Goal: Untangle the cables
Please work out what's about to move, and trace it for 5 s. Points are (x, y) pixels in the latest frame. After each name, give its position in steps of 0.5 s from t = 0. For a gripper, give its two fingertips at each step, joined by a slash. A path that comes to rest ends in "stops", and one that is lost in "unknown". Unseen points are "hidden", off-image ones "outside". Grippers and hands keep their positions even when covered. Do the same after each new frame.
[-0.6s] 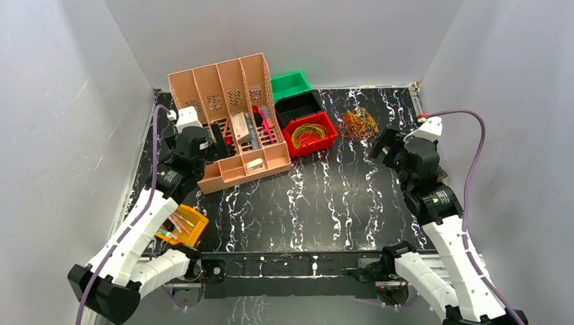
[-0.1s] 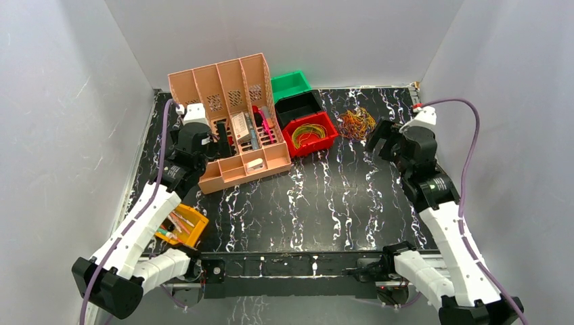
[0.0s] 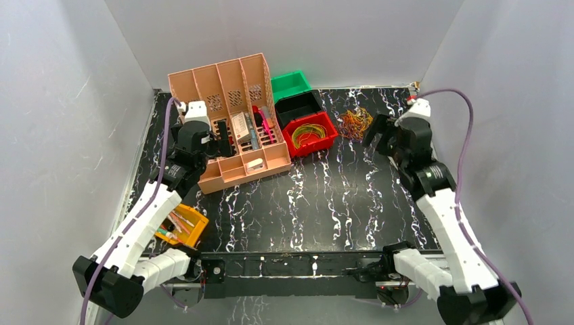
tangled orange and yellow cables: (358, 125) (358, 125) (358, 125) (358, 125) (360, 126) (363, 129) (366, 132) (359, 145) (341, 167) (307, 204) (311, 212)
robot's left gripper: (194, 142)/(224, 139) (207, 121)/(237, 123) (212, 118)/(241, 121) (213, 118)/(242, 121) stops
robot's right gripper: (365, 132)/(391, 138) (354, 119)/(378, 123) (352, 118)/(375, 118) (351, 110)/(373, 107) (349, 118)/(370, 115) (354, 126)/(367, 125) (364, 127)/(364, 127) (376, 135)/(376, 135) (328, 173)/(328, 173) (308, 195)/(315, 193) (312, 161)/(332, 161)

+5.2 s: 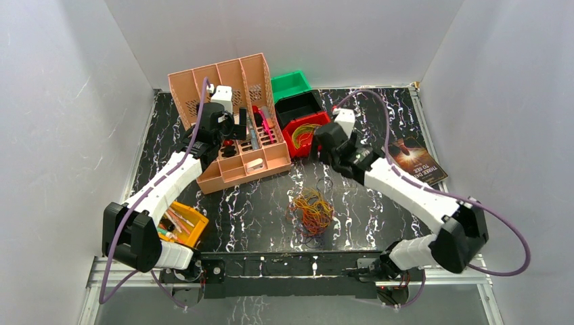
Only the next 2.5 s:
red bin: (310, 135) (312, 137) (313, 138) (330, 146) (353, 156) (354, 157)
black bin: (299, 108) (300, 110) (301, 112) (312, 122) (328, 136) (329, 136)
green bin: (291, 86) (291, 88) (292, 90) (297, 101) (305, 118) (305, 118)
coiled yellow cable: (309, 135) (310, 137) (312, 138) (330, 146) (354, 156) (354, 157)
robot's right gripper: (315, 151)/(337, 154) (305, 128)/(326, 139) (310, 144)/(328, 155) (347, 157)/(365, 169) (368, 149)/(388, 163) (346, 133)/(362, 144)

